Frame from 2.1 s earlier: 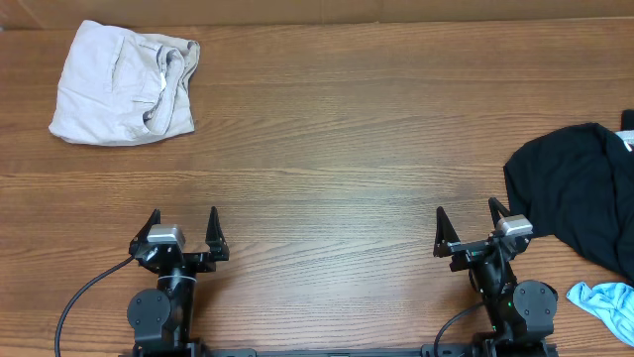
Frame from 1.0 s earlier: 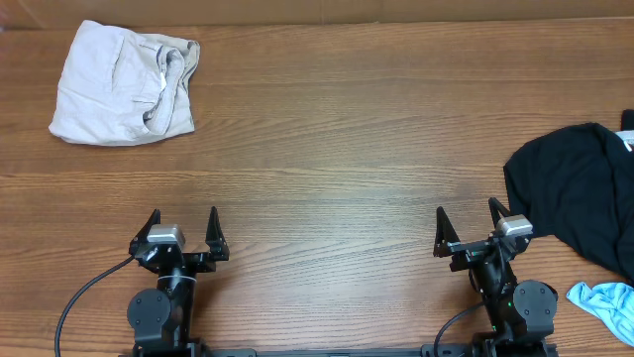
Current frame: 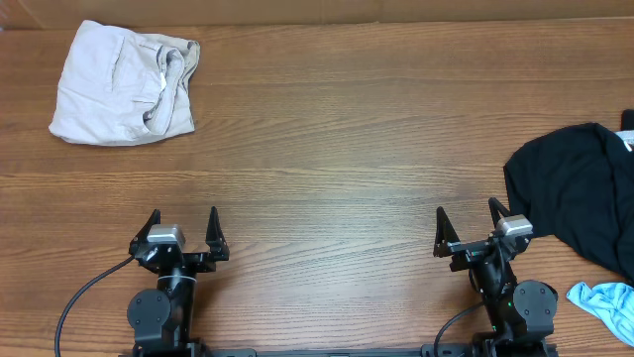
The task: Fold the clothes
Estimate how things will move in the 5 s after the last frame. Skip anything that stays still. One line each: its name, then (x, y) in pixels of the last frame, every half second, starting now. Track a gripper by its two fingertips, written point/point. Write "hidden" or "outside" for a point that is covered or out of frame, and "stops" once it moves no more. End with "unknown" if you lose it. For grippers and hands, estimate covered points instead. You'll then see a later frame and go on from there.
robot's left gripper: (160, 212)/(213, 208) (160, 212)/(213, 208) (160, 212)/(213, 208) (160, 212)/(213, 208) (161, 211)/(213, 208) (143, 194)/(202, 192) (150, 137)/(209, 139) (188, 137)/(233, 129) (212, 141)/(249, 130) (219, 141)/(254, 130) (220, 143)/(255, 132)
robot's right gripper: (440, 210)/(490, 201) (440, 210)/(490, 201) (440, 210)/(490, 201) (441, 209)/(491, 200) (435, 211)/(485, 196) (446, 192)/(500, 173) (453, 135)/(508, 124) (427, 131)/(474, 130) (490, 125)/(542, 140) outside (629, 172)/outside

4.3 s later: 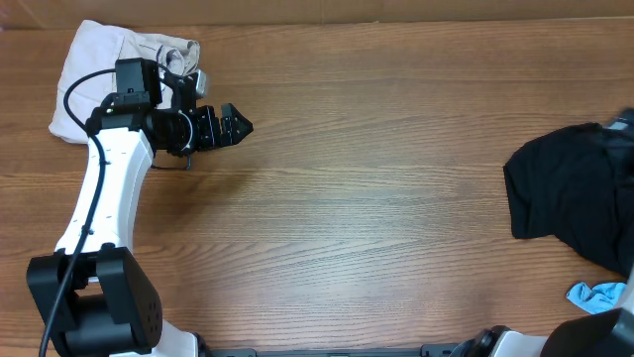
black t-shirt: (584, 192) (584, 192) (584, 192) (584, 192) (584, 192) (577, 192) (539, 201) (460, 217) (421, 223) (402, 225) (401, 224)
robot's left gripper: (215, 137)/(251, 127) (220, 142)/(255, 132) (220, 142)/(255, 133) (219, 141)/(255, 132) (219, 140)/(250, 132) (219, 104)/(234, 102) (205, 61)/(222, 60) (166, 66)/(184, 62) (152, 82)/(171, 78) (156, 98)/(178, 94) (254, 85)/(286, 97)
robot's right gripper: (616, 136)/outside (630, 166)/outside outside outside outside (625, 155)/(625, 155) (481, 95)/(481, 96) (333, 134)/(333, 134) (268, 145)/(274, 142) (316, 125)/(360, 123) (438, 98)/(485, 115)

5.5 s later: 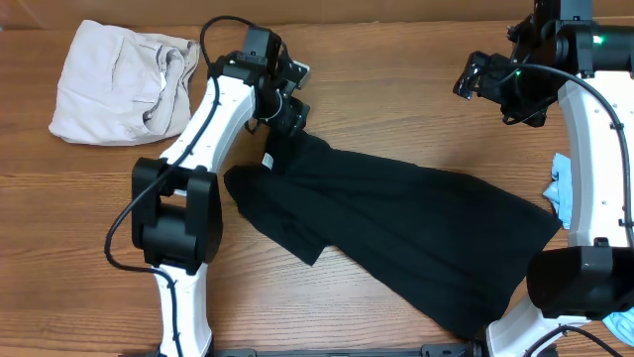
black t-shirt: (401, 224) (401, 224) (401, 224) (401, 224) (401, 224) (401, 224) (401, 224) (392, 218) (353, 164) stops
robot's left gripper: (276, 112)/(303, 125) (279, 129)/(301, 138) (289, 127)/(289, 127) (274, 16)/(282, 21) (279, 89)/(312, 103) (291, 128)/(316, 139) (290, 136)/(301, 141) (287, 118)/(287, 118) (280, 51)/(280, 51) stops
robot's right gripper: (456, 95)/(504, 112) (452, 103)/(499, 119) (451, 110)/(494, 125) (450, 111)/(495, 126) (449, 111)/(496, 127) (449, 111)/(496, 127) (449, 111)/(496, 127) (450, 109)/(494, 123) (451, 104)/(493, 118) (458, 129)/(497, 144) (472, 151)/(502, 170)

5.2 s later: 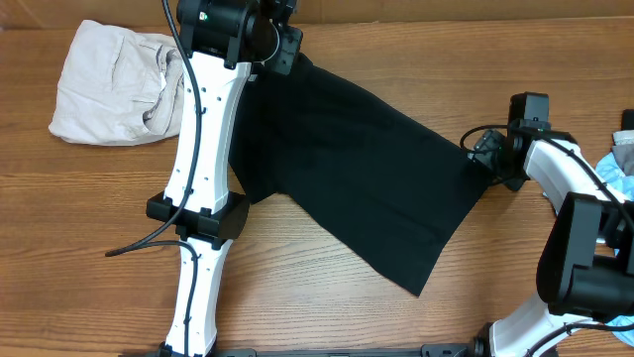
black t-shirt: (352, 163) (351, 160) (362, 123) (378, 95) (380, 147) (376, 163) (363, 149) (358, 146) stops
robot's left gripper: (279, 51)/(280, 51) (278, 51)/(278, 51) outside outside (163, 26)/(163, 26) (207, 67)/(208, 67) (239, 46)/(248, 47) (218, 43)/(271, 48) (193, 74)/(257, 75) (216, 160)/(268, 161) (240, 237)/(278, 231)
robot's right gripper: (477, 157)/(503, 175) (485, 171)/(486, 171) (520, 93)/(520, 93) outside outside (604, 104)/(604, 104) (539, 64)/(545, 67) (511, 60)/(554, 80) (548, 98)/(605, 128) (506, 166)/(554, 194) (491, 186)/(532, 217)

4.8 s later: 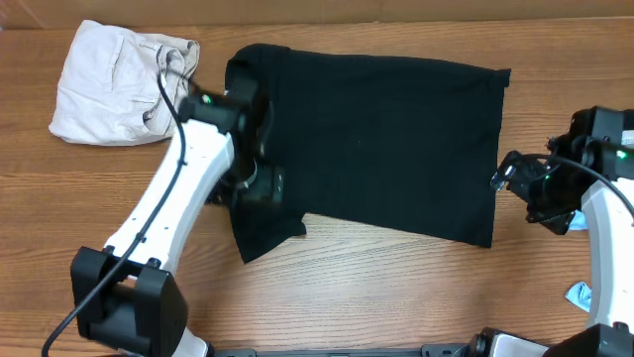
black t-shirt: (355, 144) (355, 144) (355, 144) (355, 144) (355, 144) (355, 144) (364, 122) (355, 98) (304, 177) (312, 249) (357, 195)
robot's left gripper: (231, 205)/(277, 203) (242, 263)/(275, 253) (248, 247)/(257, 244) (254, 241)/(254, 241) (254, 240)/(254, 240) (253, 241)/(253, 241) (242, 165)/(242, 165) (187, 48)/(187, 48) (49, 96)/(49, 96) outside (150, 53)/(150, 53)
robot's right gripper: (489, 186)/(532, 215) (489, 188)/(529, 218) (484, 195)/(518, 226) (483, 218)/(505, 240) (477, 226)/(490, 240) (482, 232)/(482, 233) (498, 197)/(498, 197) (603, 121)/(603, 121) outside outside (607, 106)/(607, 106)

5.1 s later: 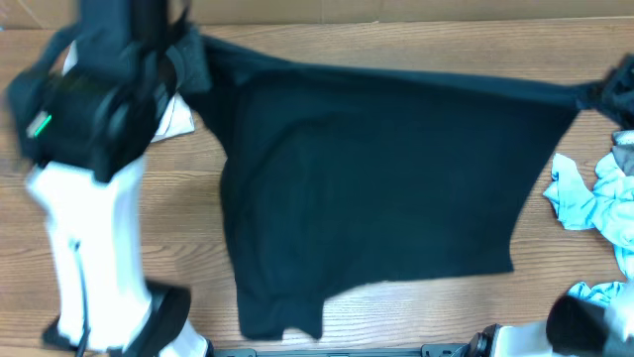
black t-shirt: (367, 178) (362, 150) (359, 146) (358, 155) (357, 162) stops
robot's left gripper: (173, 41)/(173, 41) (227, 9)/(227, 9) (236, 29)/(236, 29) (240, 85)/(240, 85) (241, 108)/(241, 108) (243, 129)/(257, 128) (219, 94)/(263, 93) (188, 39)/(251, 35) (186, 127)/(248, 120) (250, 228)/(300, 232) (272, 270)/(292, 267)
robot's right gripper: (592, 93)/(592, 93) (525, 58)/(525, 58) (517, 66)/(517, 66) (528, 98)/(528, 98) (514, 119)/(514, 119) (498, 129)/(512, 137) (502, 108)/(526, 124) (553, 91)/(594, 115) (553, 149)/(598, 177) (519, 180)/(559, 205) (519, 175)/(558, 201)

